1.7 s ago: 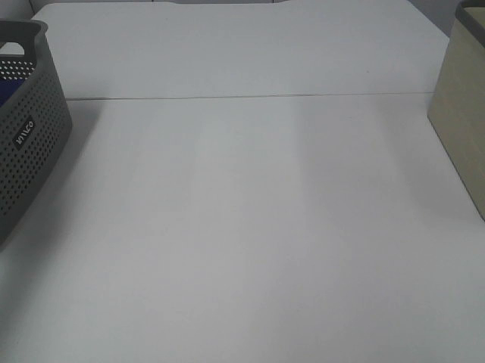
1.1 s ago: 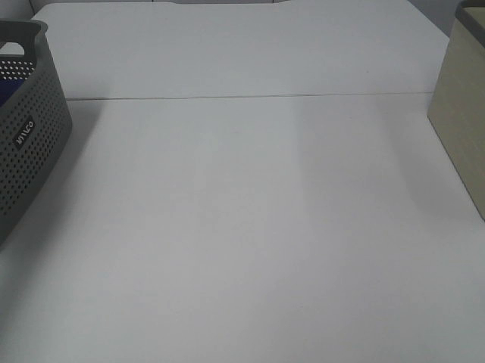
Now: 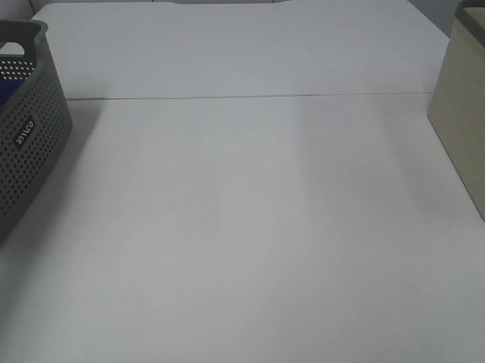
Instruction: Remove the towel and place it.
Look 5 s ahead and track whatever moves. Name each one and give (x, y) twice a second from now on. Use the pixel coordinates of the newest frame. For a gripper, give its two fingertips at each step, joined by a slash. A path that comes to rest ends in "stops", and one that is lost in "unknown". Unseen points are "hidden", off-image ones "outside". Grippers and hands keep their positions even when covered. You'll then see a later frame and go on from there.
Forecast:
blue towel: (7, 91) (7, 91) (7, 91) (7, 91) (7, 91) (6, 85) (16, 57) (66, 56) (79, 65) (105, 69) (131, 72)
right gripper: outside outside outside outside outside outside outside outside (431, 139)/(472, 113) (376, 119)/(410, 92) (322, 98)/(348, 72)

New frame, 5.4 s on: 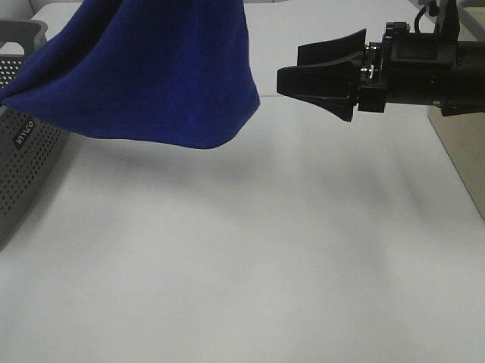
blue towel: (152, 74) (157, 74) (158, 74) (159, 74) (160, 73) (184, 75) (219, 82) (260, 87) (330, 85) (251, 101) (228, 74)
right gripper: (278, 81)/(299, 55) (228, 137)/(259, 79) (226, 135)/(250, 93) (227, 128)/(243, 106) (230, 121)/(237, 117) outside outside outside outside outside outside

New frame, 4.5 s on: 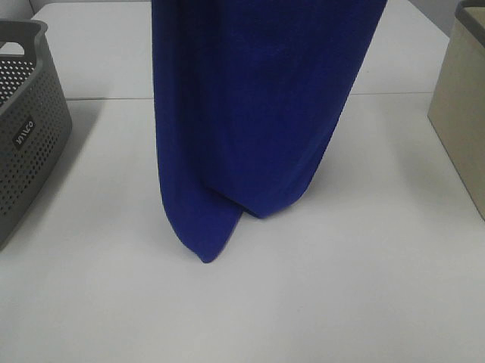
blue towel: (252, 101) (229, 76) (229, 54) (252, 44) (256, 62) (259, 80) (263, 89) (269, 43) (272, 47) (278, 70) (273, 108)
left gripper: outside outside outside outside outside outside outside outside outside (176, 27)/(182, 23) (149, 106)/(156, 100)
right gripper: outside outside outside outside outside outside outside outside outside (393, 11)/(386, 8) (407, 84)/(401, 80)

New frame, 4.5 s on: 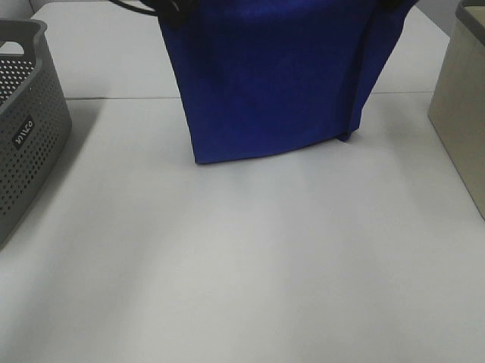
blue towel: (278, 71) (273, 111) (267, 150) (264, 195) (270, 234) (275, 249) (274, 256) (273, 259) stops
left gripper: (176, 27)/(182, 23) (147, 111)/(154, 105) (117, 195)/(127, 188) (92, 288)/(103, 280) outside outside outside outside outside outside outside
right gripper: (393, 11)/(386, 8) (409, 89)/(402, 85) (425, 168)/(417, 162) (445, 249)/(437, 241) outside outside outside outside outside outside outside

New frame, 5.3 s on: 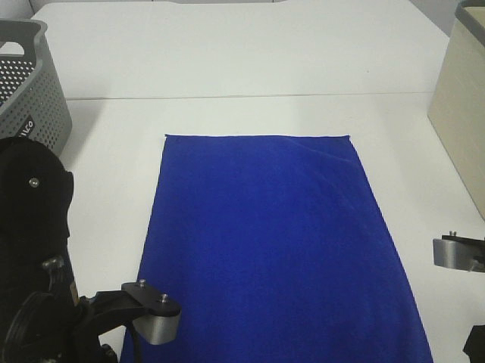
left gripper: outside outside (138, 317)/(155, 300) (118, 179)/(147, 169) (122, 96)/(156, 91) (146, 119)/(176, 114) (143, 140)/(171, 133) (144, 148)/(172, 139) (145, 153)/(173, 143) (148, 153)/(175, 143) (154, 154)/(180, 144)
right gripper: outside (449, 300)/(433, 283) (441, 186)/(426, 171) (407, 98)/(378, 83) (383, 60)/(350, 41) (381, 94)/(351, 78) (368, 120)/(341, 106) (367, 144)/(340, 131) (366, 155)/(339, 143) (366, 149)/(338, 139) (364, 150)/(336, 140)

